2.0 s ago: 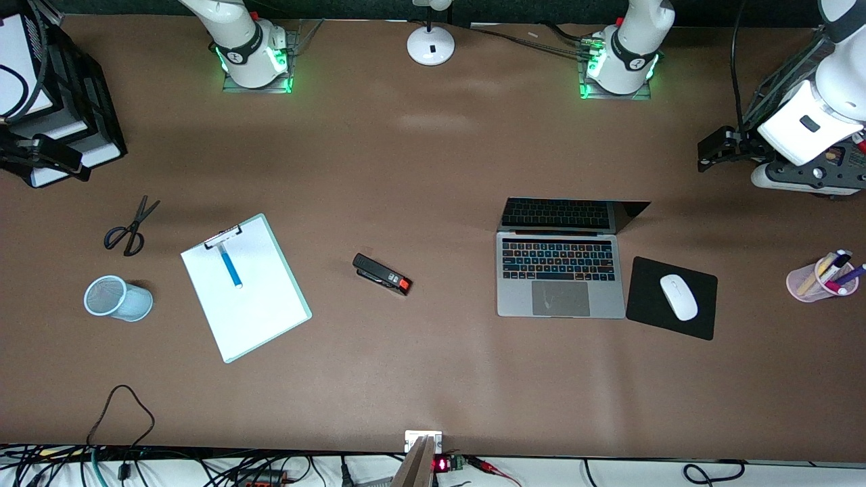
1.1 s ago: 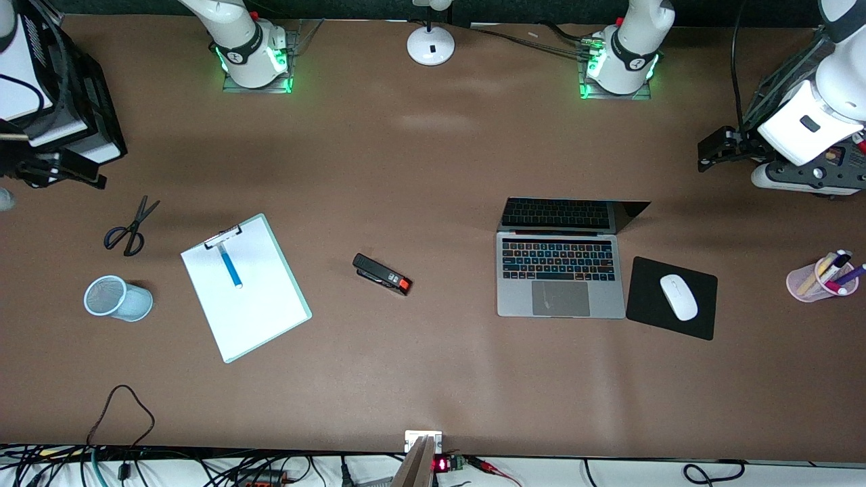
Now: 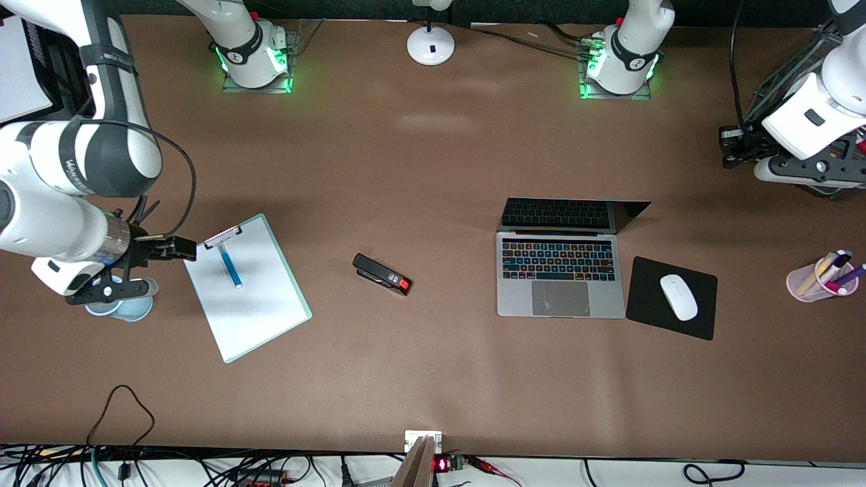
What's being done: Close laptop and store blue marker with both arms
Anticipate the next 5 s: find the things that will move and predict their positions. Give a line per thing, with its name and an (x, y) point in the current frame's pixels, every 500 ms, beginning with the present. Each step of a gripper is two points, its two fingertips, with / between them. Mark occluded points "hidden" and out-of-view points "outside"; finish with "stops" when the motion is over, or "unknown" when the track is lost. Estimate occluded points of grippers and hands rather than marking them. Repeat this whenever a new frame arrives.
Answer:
silver laptop: (562, 257) (562, 257) (562, 257) (562, 257) (562, 257) (562, 260) (560, 271) stops
blue marker: (230, 265) (230, 265) (230, 265) (230, 265) (230, 265) (230, 265) (230, 265) (230, 265) (230, 265) hidden (209, 282)
robot's left gripper: (725, 163)/(727, 163) (706, 149)/(707, 149) (654, 144)/(655, 144) (606, 165)/(606, 165) (583, 187)/(584, 187) (579, 201)/(579, 201) (583, 225)/(583, 225) (581, 251)/(581, 251) (581, 272)/(581, 272) (578, 291)/(578, 292) (576, 311)/(576, 311)
robot's right gripper: (146, 262)/(191, 257) (167, 280)/(208, 270) (189, 288)/(225, 271) (201, 298)/(235, 280) (218, 297)/(245, 283) (224, 291)/(246, 279) (226, 289)/(244, 279) (228, 288)/(243, 280) (231, 285)/(239, 281) (230, 291)/(236, 288) (213, 302)/(220, 299)

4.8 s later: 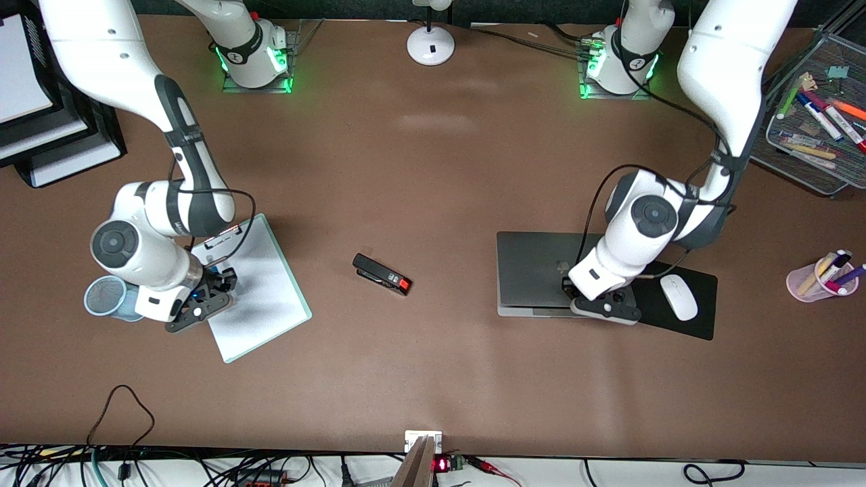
blue marker: (216, 279) (195, 288) (172, 282) (150, 275) (129, 276) (110, 284) (105, 287) (103, 289) (100, 293) (103, 297) (112, 298)
robot's left gripper: (578, 306)/(579, 306) (568, 315)/(568, 315) (567, 317)/(567, 318) (579, 310)/(579, 310) (604, 280)/(606, 281) (603, 254)/(635, 259) (638, 198)/(688, 204) (686, 171)/(741, 173) (695, 161)/(750, 161) stops
robot's right gripper: (220, 300)/(227, 296) (199, 307)/(206, 302) (188, 313)/(193, 306) (165, 297)/(168, 289) (141, 272)/(144, 263) (111, 285)/(115, 276) (86, 287)/(91, 278) (102, 290)/(106, 283) (97, 296)/(101, 288) (102, 300)/(106, 292) (110, 300)/(114, 293)

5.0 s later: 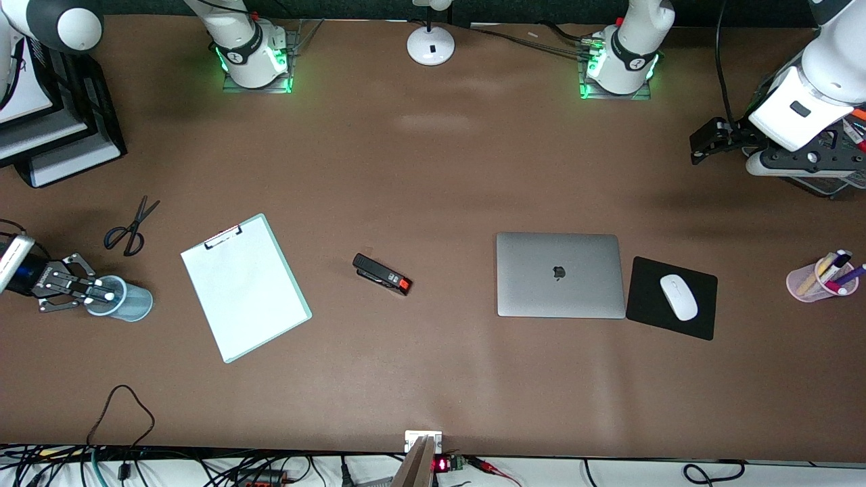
robot's right gripper: (111, 300)/(115, 293) (111, 303)/(116, 296) (84, 313)/(102, 279) (44, 300)/(65, 256) (44, 296)/(64, 248) (85, 287)/(111, 237) (114, 274)/(154, 238) (133, 254)/(179, 241) (96, 230)/(142, 231) (31, 196)/(84, 198) (32, 180)/(85, 182)

